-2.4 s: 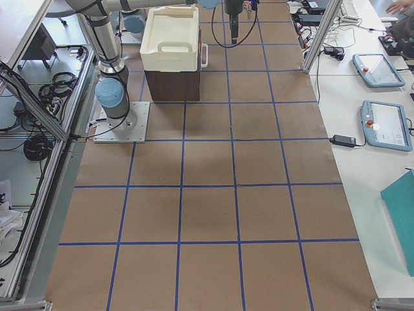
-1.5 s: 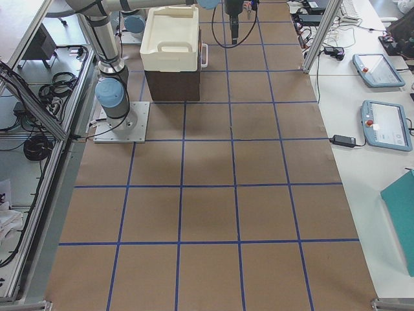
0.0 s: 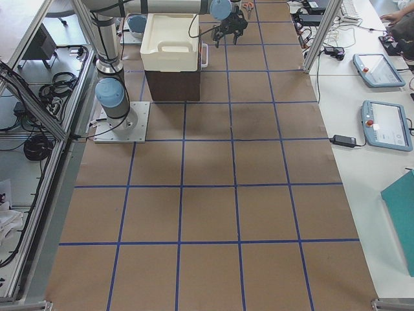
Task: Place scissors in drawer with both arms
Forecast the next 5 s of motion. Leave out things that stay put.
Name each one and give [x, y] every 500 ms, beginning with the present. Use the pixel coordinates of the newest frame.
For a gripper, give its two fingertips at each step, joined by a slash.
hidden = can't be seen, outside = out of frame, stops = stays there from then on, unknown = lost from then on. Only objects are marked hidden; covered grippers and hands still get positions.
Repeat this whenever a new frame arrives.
wooden drawer with white handle: [184, 58] [184, 58] [184, 58] [184, 58] [184, 58] [184, 58] [184, 58] [184, 58] [185, 58] [189, 58] [193, 58]
robot's left gripper: [217, 1]/[217, 9] [229, 9]/[228, 16] [241, 6]/[233, 12] [251, 8]/[240, 11] [257, 11]/[245, 12] [254, 12]/[243, 12] [252, 10]/[241, 10] [251, 10]/[241, 10] [251, 11]/[241, 11] [249, 11]/[243, 11] [248, 10]/[245, 10]
robot's right gripper: [234, 44]/[217, 47] [228, 49]/[212, 49] [224, 53]/[209, 51] [220, 55]/[205, 52] [218, 57]/[203, 53] [217, 58]/[203, 54] [217, 60]/[203, 56] [217, 61]/[203, 57] [218, 61]/[205, 58] [224, 59]/[210, 59] [229, 58]/[215, 59]

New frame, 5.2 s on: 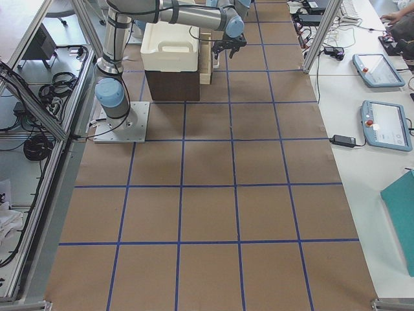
wooden drawer with white handle: [195, 58] [199, 58] [203, 59] [205, 59] [208, 59] [210, 59] [213, 60] [215, 60] stops
robot's left gripper: [249, 8]/[245, 9] [245, 1]/[241, 2] outside outside [215, 0]/[210, 1] [217, 2]/[212, 2] [220, 2]/[214, 1] [220, 3]/[215, 3] [220, 4]/[215, 4] stops
robot's right gripper: [229, 58]/[216, 59] [234, 58]/[220, 59] [236, 58]/[223, 59] [239, 59]/[226, 61] [241, 59]/[229, 61] [243, 60]/[230, 62] [245, 59]/[233, 62] [248, 59]/[235, 62] [249, 59]/[236, 62] [250, 59]/[238, 62] [251, 55]/[238, 58]

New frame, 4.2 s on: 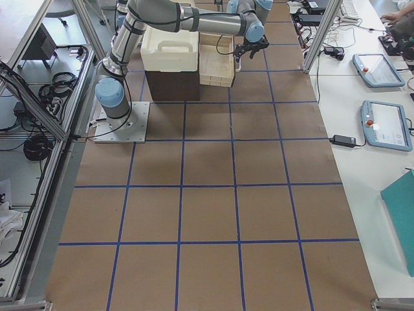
robot's left gripper: [221, 5]/[215, 5] [222, 6]/[217, 5] [222, 6]/[217, 6] [224, 12]/[219, 12] [225, 33]/[220, 33] [220, 52]/[215, 51] [215, 57]/[210, 56] [214, 56]/[208, 55] [218, 54]/[203, 51] [224, 45]/[208, 44] [232, 17]/[216, 21]
robot's right gripper: [250, 59]/[237, 62] [251, 58]/[238, 62] [251, 50]/[238, 54] [254, 42]/[245, 51] [252, 44]/[248, 56] [247, 43]/[247, 56] [251, 43]/[252, 55] [250, 42]/[251, 54] [245, 42]/[246, 54] [239, 42]/[240, 54] [238, 42]/[239, 54]

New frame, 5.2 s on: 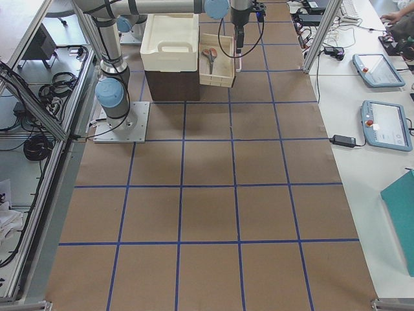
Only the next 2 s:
robot's left gripper: [233, 5]/[218, 12] outside outside outside outside

